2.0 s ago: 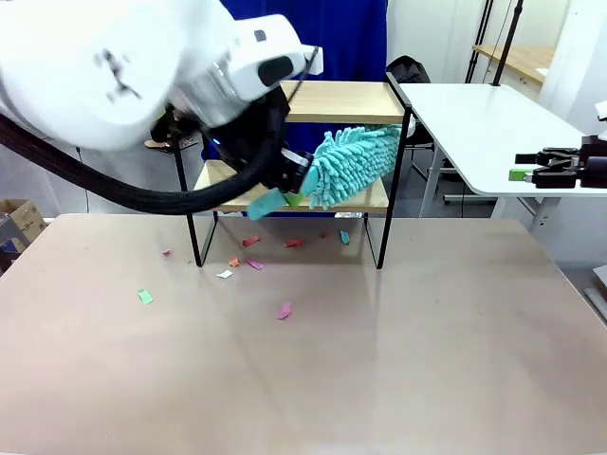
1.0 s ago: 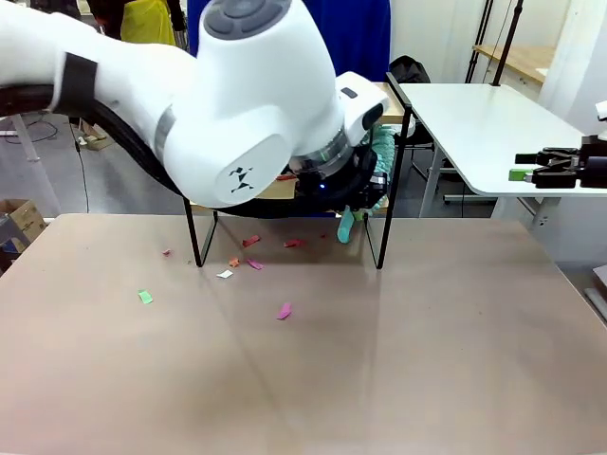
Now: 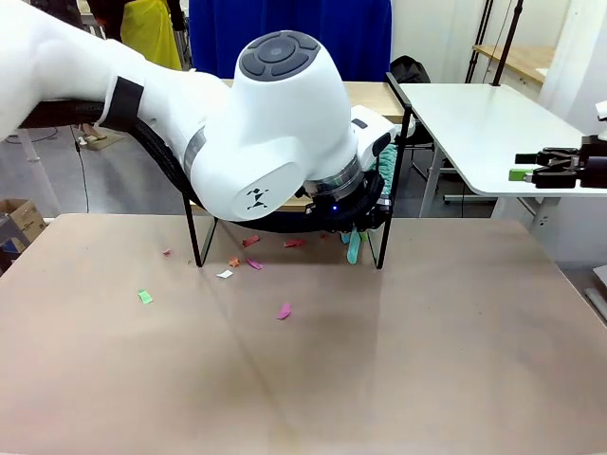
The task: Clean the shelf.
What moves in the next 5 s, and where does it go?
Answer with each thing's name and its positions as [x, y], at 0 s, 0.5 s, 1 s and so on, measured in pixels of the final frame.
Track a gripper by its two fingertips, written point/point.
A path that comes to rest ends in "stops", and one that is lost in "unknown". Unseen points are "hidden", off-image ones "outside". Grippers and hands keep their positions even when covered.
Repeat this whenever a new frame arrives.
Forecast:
teal microfiber duster: [376, 184] [319, 180] [242, 182] [197, 182] [223, 172] [261, 175] [232, 231] [160, 285] [133, 307] [127, 307] [127, 307]
robot's left gripper: [364, 236]/[356, 236] [315, 231]/[308, 232] [207, 240]/[200, 239] [177, 228]/[169, 226] [198, 216]/[190, 213] [218, 198]/[211, 195] [134, 240]/[133, 235] [13, 282]/[17, 277] [23, 276]/[27, 270] [14, 277]/[19, 272] [14, 277]/[19, 272]

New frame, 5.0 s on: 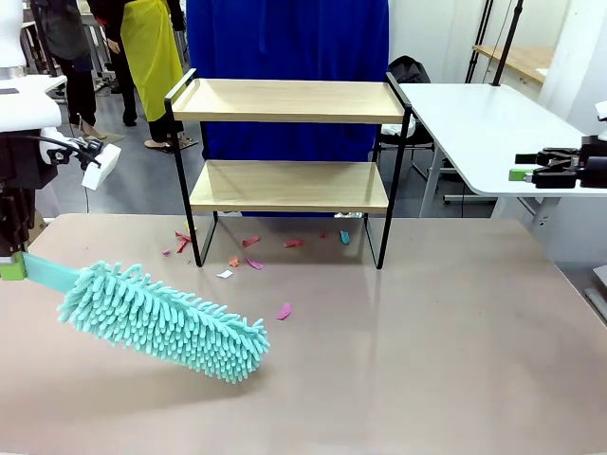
teal microfiber duster: [127, 307] [127, 307] [127, 307] [127, 307] [127, 307] [189, 292] [252, 282] [300, 276] [305, 276] [317, 266] [336, 266]
robot's left gripper: [14, 277]/[19, 272] [14, 277]/[19, 272] [14, 277]/[19, 272] [14, 277]/[19, 272] [14, 277]/[19, 272] [66, 279]/[70, 275] [185, 286]/[182, 284] [247, 300]/[240, 298] [250, 302]/[244, 300] [286, 298]/[278, 298] [330, 322]/[323, 323]

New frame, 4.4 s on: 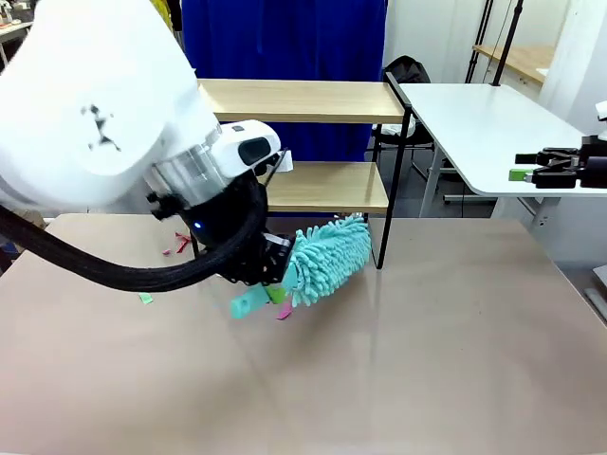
teal microfiber duster: [313, 266] [332, 266] [351, 265] [346, 252] [351, 249] [356, 254] [361, 261] [327, 259] [269, 251] [201, 253] [197, 252]
robot's left gripper: [279, 298]/[271, 298] [321, 320]/[313, 321] [347, 312]/[340, 313] [339, 290]/[333, 292] [358, 290]/[351, 292] [371, 309]/[365, 310] [376, 314]/[370, 315] [346, 309]/[339, 311] [277, 301]/[271, 303] [189, 302]/[182, 303] [194, 301]/[187, 301]

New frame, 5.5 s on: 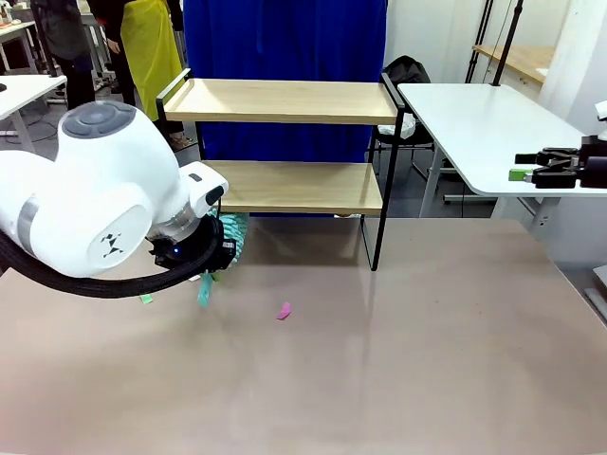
teal microfiber duster: [222, 245] [235, 247] [204, 264] [172, 281] [165, 285] [163, 287] [163, 287] [192, 274] [237, 257] [280, 243] [283, 246]
robot's left gripper: [218, 276]/[211, 276] [207, 279]/[200, 278] [144, 286]/[140, 282] [54, 292]/[55, 286] [46, 281]/[47, 274] [44, 287]/[45, 280] [44, 287]/[45, 279] [65, 278]/[66, 271] [149, 269]/[150, 263] [174, 256]/[175, 250] [179, 256]/[180, 250]
robot's right gripper: [515, 161]/[510, 174] [515, 161]/[510, 174] [515, 161]/[510, 174] [515, 161]/[510, 174] [515, 161]/[510, 174] [515, 161]/[510, 174] [515, 161]/[510, 174] [510, 146]/[507, 160] [483, 114]/[485, 127] [448, 136]/[450, 150] [445, 143]/[447, 156]

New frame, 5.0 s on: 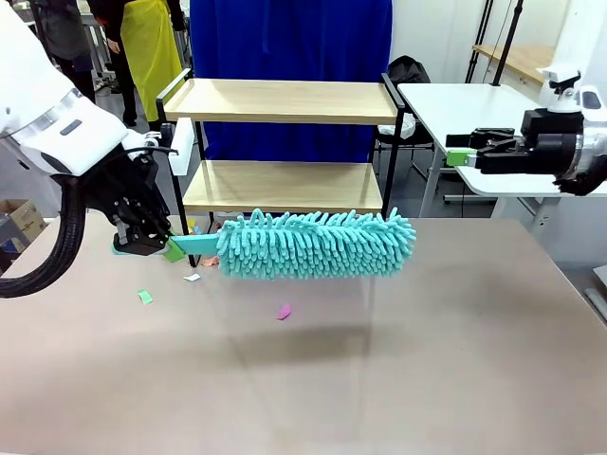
robot's left gripper: [179, 256]/[180, 250] [177, 256]/[179, 250] [178, 256]/[179, 250] [178, 256]/[179, 250] [178, 256]/[179, 250] [177, 256]/[178, 250] [177, 256]/[178, 250] [175, 261]/[178, 244] [165, 250]/[170, 214] [79, 209]/[89, 175] [20, 208]/[33, 176]
robot's right gripper: [445, 143]/[447, 156] [422, 175]/[428, 197] [400, 219]/[412, 242] [385, 230]/[403, 253] [356, 229]/[374, 252] [348, 246]/[353, 254] [350, 254]/[352, 257] stops

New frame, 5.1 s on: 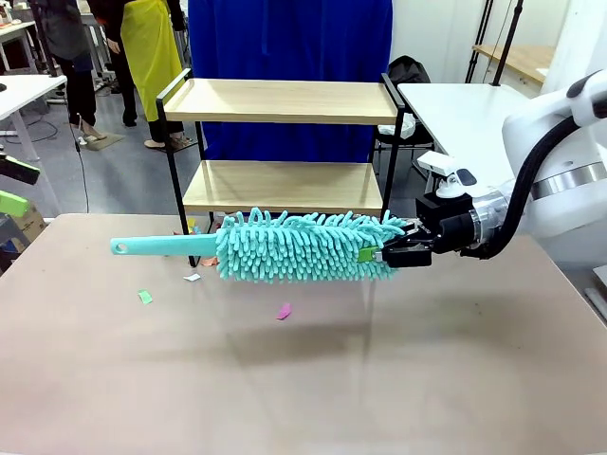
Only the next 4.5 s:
teal microfiber duster: [277, 246] [302, 153] [394, 126] [487, 99] [538, 96] [526, 127] [514, 158] [509, 171] stops
robot's right gripper: [350, 252]/[353, 257] [380, 171]/[382, 176] [462, 70]/[459, 73] [573, 73]/[565, 73] [554, 140]/[546, 140] [531, 196]/[524, 195] [530, 192]/[523, 191] [531, 192]/[524, 191] [531, 192]/[524, 191] [537, 192]/[520, 190]

